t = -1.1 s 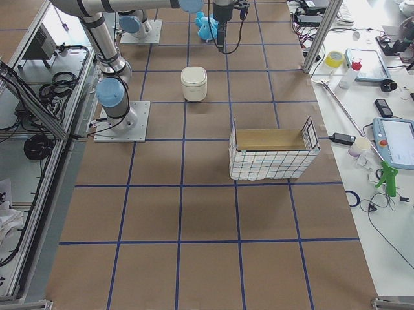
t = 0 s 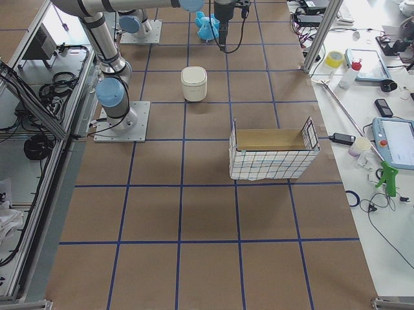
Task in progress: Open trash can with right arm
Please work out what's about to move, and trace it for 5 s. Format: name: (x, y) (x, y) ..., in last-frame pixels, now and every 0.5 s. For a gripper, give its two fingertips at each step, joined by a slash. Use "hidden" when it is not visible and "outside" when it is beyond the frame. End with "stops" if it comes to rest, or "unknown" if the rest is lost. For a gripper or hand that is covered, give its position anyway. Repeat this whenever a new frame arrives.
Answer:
black robot gripper: (221, 50)/(223, 50) (221, 50)/(223, 50) (221, 50)/(223, 50) (220, 49)/(222, 49) (219, 49)/(221, 49) (219, 49)/(221, 49) (218, 50)/(220, 50) (217, 50)/(219, 50) (217, 51)/(219, 51) (215, 52)/(217, 52) (212, 56)/(214, 56)

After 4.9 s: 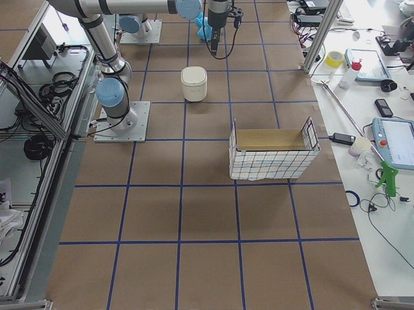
black robot gripper: (213, 55)/(215, 55) (206, 61)/(208, 62) (198, 68)/(200, 69) (193, 73)/(195, 74) (189, 77)/(191, 78) (188, 79)/(190, 80) (189, 79)/(191, 80) (190, 79)/(192, 80) (198, 72)/(200, 73) (207, 64)/(209, 64) (212, 59)/(214, 59)

